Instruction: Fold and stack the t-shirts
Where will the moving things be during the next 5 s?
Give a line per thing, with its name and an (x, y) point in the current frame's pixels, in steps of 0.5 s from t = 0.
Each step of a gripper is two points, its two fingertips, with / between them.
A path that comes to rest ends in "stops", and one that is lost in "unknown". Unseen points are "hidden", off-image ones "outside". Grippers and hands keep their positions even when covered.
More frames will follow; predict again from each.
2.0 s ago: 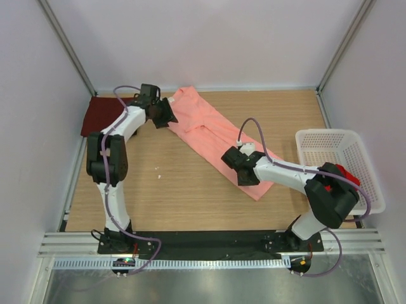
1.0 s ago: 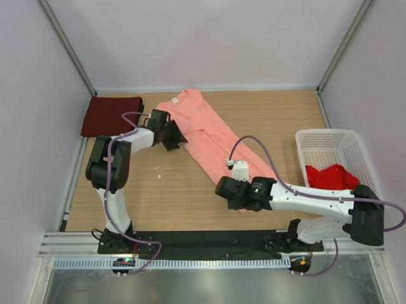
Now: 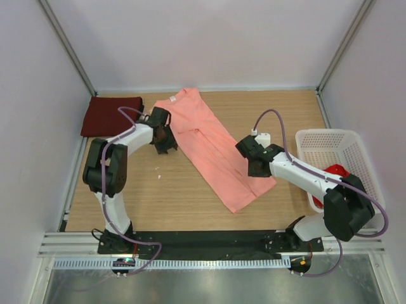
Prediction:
salmon pink t-shirt: (213, 148) (213, 148) (213, 148) (212, 150) (208, 159) (204, 163) (204, 163) (204, 163) (202, 158) (199, 156) (198, 156)
robot's left gripper: (169, 152)/(177, 149) (218, 178)/(221, 178) (239, 197)/(239, 197) (235, 205)/(235, 205) (215, 221)/(215, 221) (190, 192)/(196, 190) (172, 132)/(176, 130) (162, 131)/(166, 129) (168, 118)/(168, 118) (158, 128)/(165, 124) (172, 176)/(180, 173)
robot's right gripper: (256, 173)/(262, 173) (257, 189)/(263, 190) (263, 170)/(269, 172) (264, 168)/(271, 170) (255, 168)/(262, 169) (231, 160)/(238, 160) (231, 155)/(238, 155) (238, 160)/(246, 160) (240, 159)/(248, 160) (240, 188)/(247, 188) (239, 206)/(245, 207)

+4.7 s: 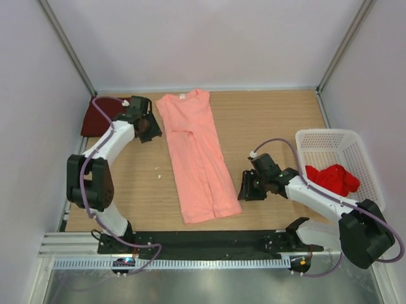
robot's left gripper: (154, 140)/(161, 136) (181, 201)/(190, 199) (186, 218)/(195, 216) (186, 216)/(187, 215) (188, 217)/(188, 217) (189, 218)/(189, 218) (181, 223)/(188, 221) (184, 225)/(187, 224) (180, 226)/(180, 226) (182, 230)/(182, 230) (185, 223)/(185, 223)
robot's right gripper: (238, 198)/(245, 199) (238, 208)/(244, 209) (241, 210)/(241, 210) (241, 210)/(241, 210) (241, 210)/(241, 210) (240, 210)/(240, 210) (240, 210)/(240, 210) (240, 210)/(240, 210) (242, 212)/(242, 212) (241, 220)/(241, 220) (239, 211)/(239, 211)

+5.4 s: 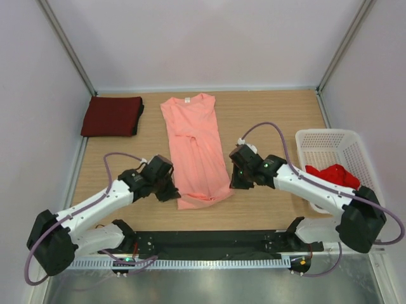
salmon pink t-shirt: (196, 151) (195, 141) (195, 137) (194, 135) (193, 132) stops
robot's left gripper: (179, 196)/(179, 196) (172, 159)/(172, 159) (172, 141)/(172, 141) (170, 137)/(170, 137) (164, 132)/(166, 131) (164, 134)/(169, 131) (171, 141)/(176, 139) (167, 138)/(172, 135) (164, 133)/(170, 130) (161, 169)/(168, 163) (169, 177)/(176, 172)
robot's right gripper: (232, 186)/(232, 186) (221, 144)/(221, 144) (218, 129)/(218, 129) (215, 127)/(215, 127) (214, 123)/(216, 123) (220, 130)/(226, 131) (223, 157)/(230, 158) (221, 153)/(228, 154) (229, 164)/(230, 165) (229, 167)/(236, 169) (224, 157)/(229, 158)

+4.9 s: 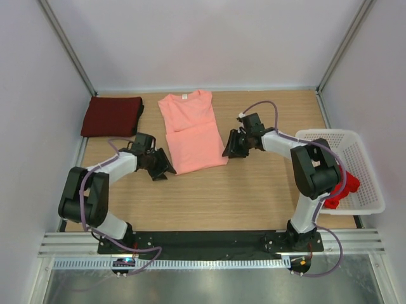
salmon pink t-shirt: (193, 132) (193, 132) (196, 134) (196, 134) (196, 135) (196, 135) (197, 136) (200, 139) (203, 141) stops
robot's left gripper: (168, 177)/(175, 172) (174, 175)/(178, 172) (172, 175)/(173, 175) (167, 180)/(175, 175) (169, 174)/(176, 170) (169, 171)/(174, 168) (170, 172)/(174, 169) (169, 175)/(173, 172) (172, 183)/(179, 178) (176, 184)/(181, 179) (180, 182)/(180, 182)
robot's right gripper: (223, 155)/(229, 157) (227, 161)/(227, 161) (233, 170)/(233, 170) (234, 176)/(241, 178) (222, 152)/(228, 153) (224, 160)/(226, 161) (227, 164)/(227, 164) (230, 166)/(230, 166) (233, 173)/(239, 175) (231, 176)/(237, 179) (233, 180)/(233, 180)

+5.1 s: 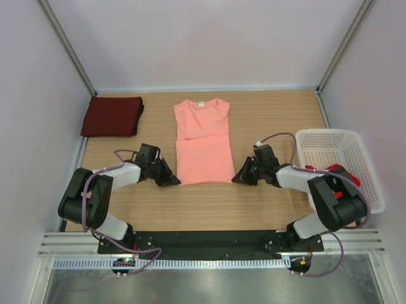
salmon pink t-shirt: (204, 142) (207, 148) (208, 141) (208, 131) (208, 124) (207, 123) (207, 123) (205, 128) (202, 139) (201, 144) (201, 144)
robot's left gripper: (179, 182)/(179, 182) (178, 184)/(178, 184) (181, 162)/(181, 162) (180, 121)/(180, 121) (185, 101)/(185, 101) (179, 104)/(184, 99) (181, 127)/(186, 124) (181, 139)/(181, 139) (172, 155)/(178, 152) (170, 125)/(178, 122) (173, 123)/(180, 122)
robot's right gripper: (233, 180)/(233, 180) (240, 184)/(240, 184) (244, 168)/(244, 168) (239, 121)/(239, 121) (232, 104)/(232, 104) (240, 110)/(246, 113) (233, 130)/(240, 133) (229, 146)/(233, 148) (230, 160)/(235, 162) (223, 124)/(230, 125) (220, 122)/(228, 123)

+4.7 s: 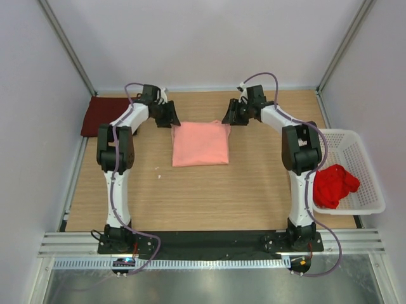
salmon pink t-shirt: (201, 144) (201, 144) (199, 142) (196, 139) (191, 137) (188, 135) stops
robot's left gripper: (173, 126)/(180, 124) (176, 124)/(181, 123) (179, 123)/(179, 123) (171, 118)/(171, 118) (165, 122)/(165, 122) (162, 121)/(162, 121) (162, 121)/(162, 121) (159, 122)/(162, 120) (159, 120)/(164, 117) (168, 138)/(172, 135) (173, 138)/(178, 135)
robot's right gripper: (222, 123)/(230, 124) (220, 124)/(226, 125) (222, 124)/(222, 124) (216, 113)/(216, 113) (211, 113)/(213, 113) (209, 116)/(217, 117) (204, 122)/(211, 122) (210, 130)/(217, 131) (208, 132)/(209, 132) (209, 148)/(209, 148) (205, 131)/(206, 131)

